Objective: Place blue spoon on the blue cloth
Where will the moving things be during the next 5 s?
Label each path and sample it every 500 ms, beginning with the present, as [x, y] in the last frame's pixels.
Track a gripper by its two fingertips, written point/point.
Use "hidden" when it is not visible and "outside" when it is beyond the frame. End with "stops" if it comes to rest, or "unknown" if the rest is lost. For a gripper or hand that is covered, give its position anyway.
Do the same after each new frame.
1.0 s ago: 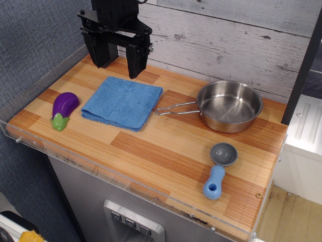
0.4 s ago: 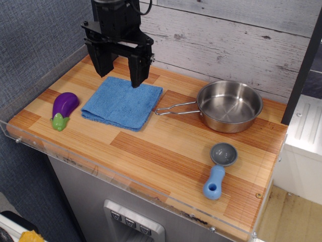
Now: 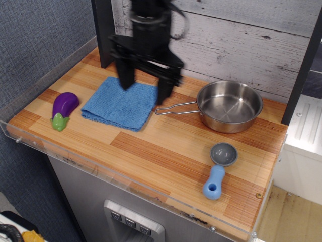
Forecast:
blue spoon with grey scoop: [219, 170] [219, 170] [219, 170] [219, 170] [219, 170] [219, 170] [220, 169] [198, 145] [129, 96] [94, 83] [114, 76]
black robot gripper: [126, 89]/[160, 104] [172, 123]/[210, 141] [209, 153]/[250, 175] [205, 169]/[243, 193] [190, 176]/[227, 201] [194, 182]/[228, 204] [202, 187]/[221, 199] [181, 161]/[201, 172] [114, 108]/[134, 118] [79, 98]/[97, 105] [99, 89]/[116, 96]

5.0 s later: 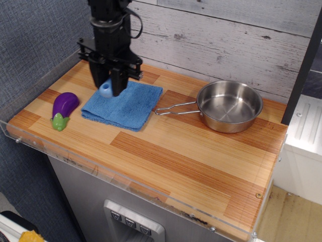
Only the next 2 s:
blue spoon with grey scoop: [114, 76] [113, 87] [113, 100] stops
black robot gripper: [99, 89]/[116, 96] [94, 94]/[117, 102] [87, 93]/[119, 104] [103, 79]/[138, 91] [114, 84]/[151, 96]

